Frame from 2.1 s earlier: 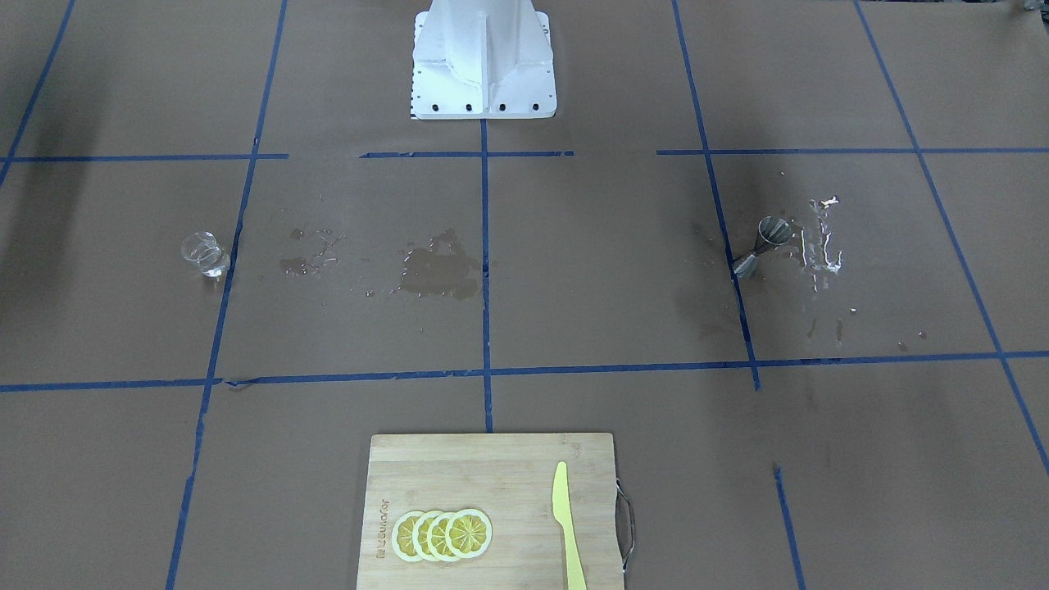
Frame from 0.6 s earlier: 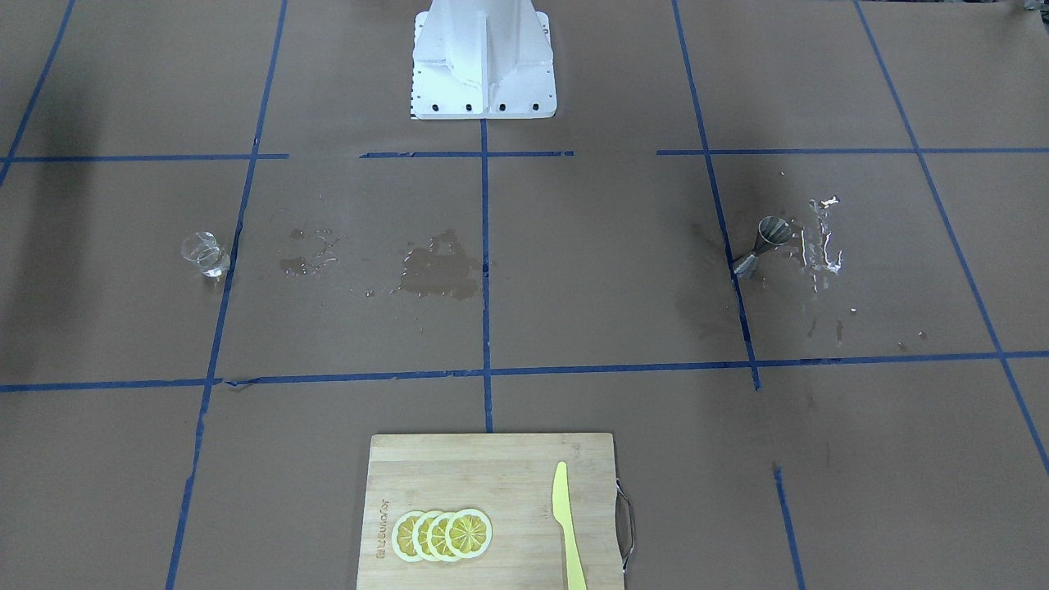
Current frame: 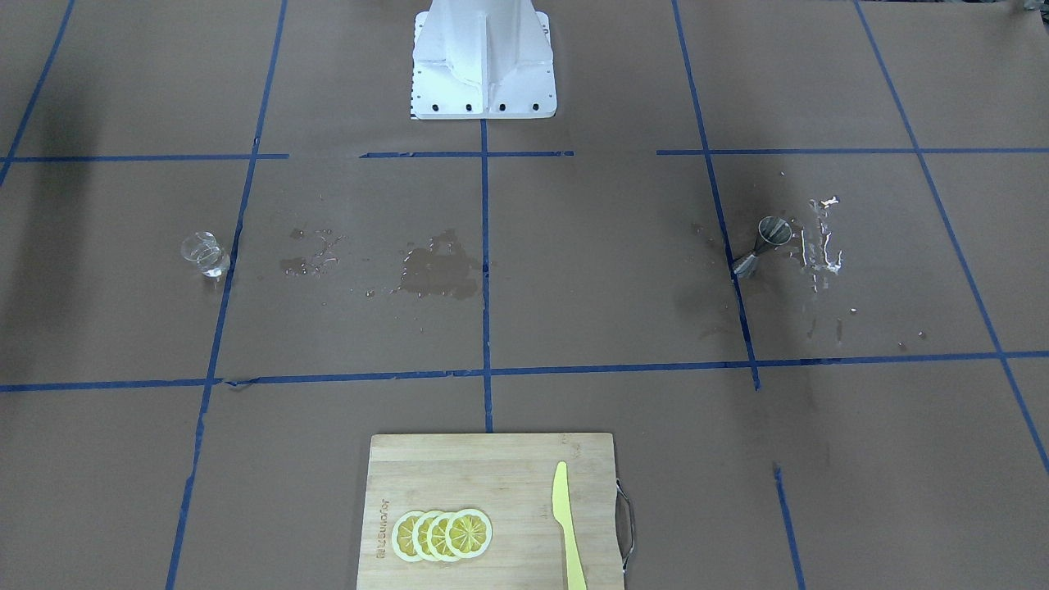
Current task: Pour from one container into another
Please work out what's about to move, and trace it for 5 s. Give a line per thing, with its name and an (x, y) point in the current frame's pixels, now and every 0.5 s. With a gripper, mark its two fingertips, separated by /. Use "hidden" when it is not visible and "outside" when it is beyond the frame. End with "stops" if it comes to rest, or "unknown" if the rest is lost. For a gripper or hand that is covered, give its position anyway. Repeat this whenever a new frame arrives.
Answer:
robot's left gripper: outside outside (990, 278)/(919, 239) (876, 264)/(815, 230) (827, 248)/(769, 224) (805, 241)/(749, 224) (796, 252)/(741, 238) (785, 262)/(733, 249) (771, 264)/(738, 256) stops

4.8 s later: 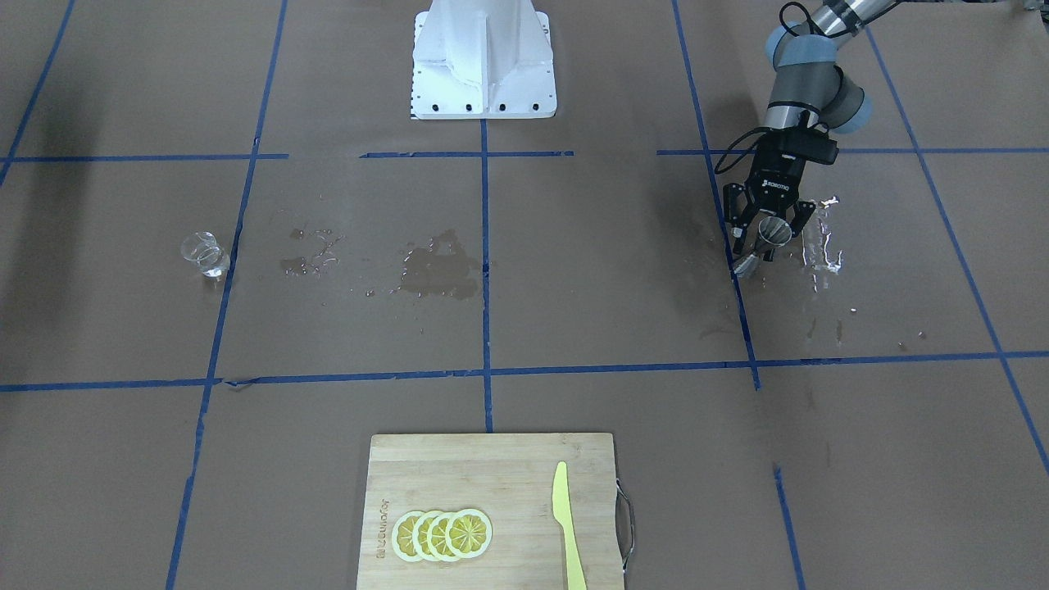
steel jigger: (762, 246) (762, 246) (762, 244) (762, 238) (762, 232) (726, 210) (677, 183) (617, 184) (563, 201) (510, 219) (477, 229)
robot's left gripper: (767, 263)/(738, 255) (767, 262)/(739, 255) (765, 262)/(741, 256) (762, 260)/(750, 257) (760, 252)/(748, 247) (733, 228)/(721, 222) (672, 202)/(664, 193) (589, 197)/(583, 187) (516, 227)/(512, 216) (480, 252)/(477, 241) (474, 248)/(472, 237)

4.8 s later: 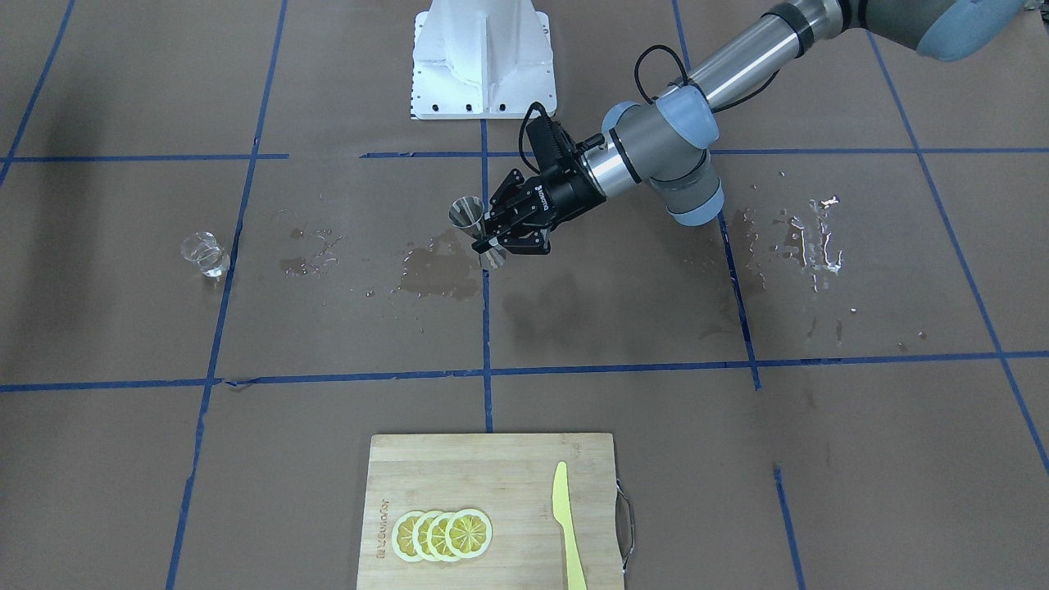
clear glass cup: (205, 254) (205, 254) (205, 254) (205, 254) (205, 254) (205, 254) (205, 254) (205, 254) (205, 253) (205, 251) (237, 236)
robot's right gripper: outside outside (119, 229)/(59, 224) (183, 222)/(124, 220) (214, 233)/(154, 232) (227, 252)/(167, 249) (231, 262)/(173, 258) (231, 268)/(180, 264) (226, 268)/(194, 266) (224, 266)/(192, 264) (230, 244)/(195, 243)

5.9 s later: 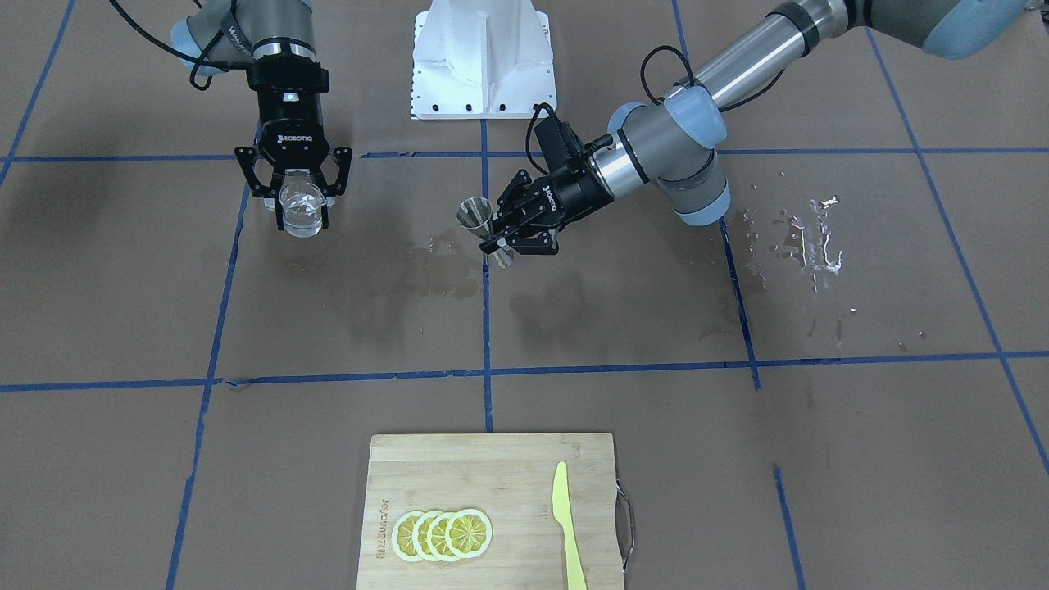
clear glass cup: (300, 206) (371, 195) (397, 190) (415, 185) (425, 185) stops
robot's right gripper: (323, 226)/(285, 228) (390, 213)/(352, 214) (427, 205)/(391, 204) (431, 206)/(399, 203) (433, 207)/(402, 203) (429, 210)/(404, 204) (430, 209)/(409, 200) stops

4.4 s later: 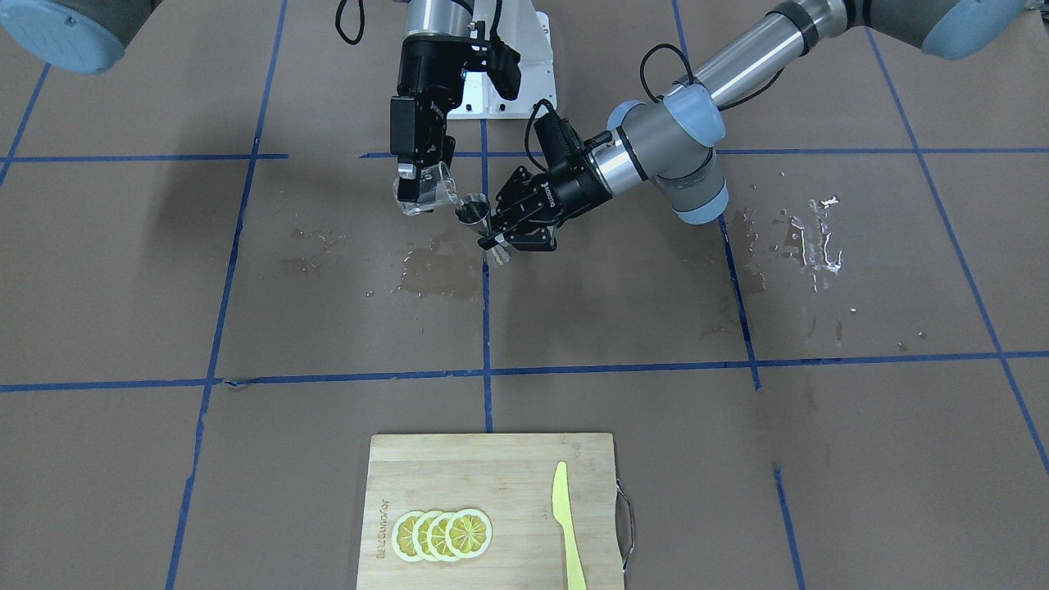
steel jigger: (482, 226) (482, 226) (483, 226) (486, 225) (490, 224) (537, 222) (583, 220) (665, 205) (743, 191) (798, 182) (804, 184)
clear glass cup: (428, 190) (430, 184) (429, 181) (422, 182) (414, 184) (387, 196) (360, 207) (354, 210) stops
robot's left gripper: (480, 245)/(478, 234) (480, 245)/(478, 234) (481, 245)/(478, 234) (480, 245)/(478, 234) (485, 244)/(482, 233) (509, 241)/(504, 229) (568, 238)/(562, 226) (655, 229)/(648, 217) (732, 205)/(724, 194) (793, 201)/(783, 190) (787, 204)/(777, 195)
robot's right gripper: (423, 208)/(408, 200) (424, 207)/(410, 198) (431, 196)/(412, 188) (438, 196)/(408, 192) (423, 207)/(387, 206) (386, 224)/(346, 226) (374, 231)/(333, 232) stops

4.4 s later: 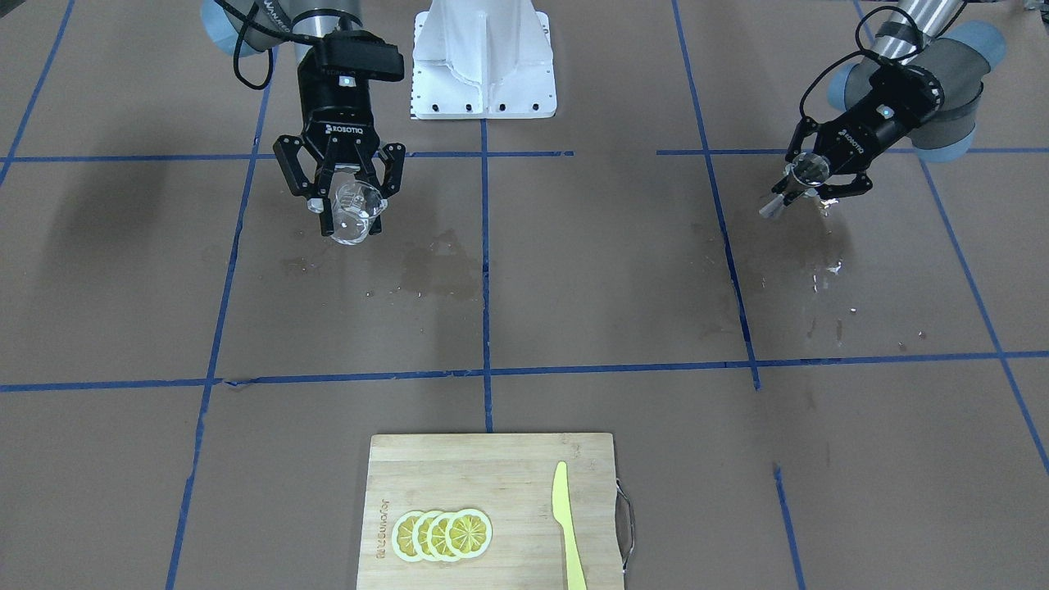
steel jigger: (797, 182) (802, 183) (808, 184) (809, 187) (804, 191) (791, 198) (781, 203) (774, 206) (767, 209) stops
robot's left gripper: (784, 203)/(774, 193) (791, 202)/(782, 192) (795, 206)/(785, 197) (801, 208)/(790, 200) (798, 211)/(786, 205) (787, 218)/(775, 212) (768, 224)/(757, 219) (763, 226)/(751, 220) stops

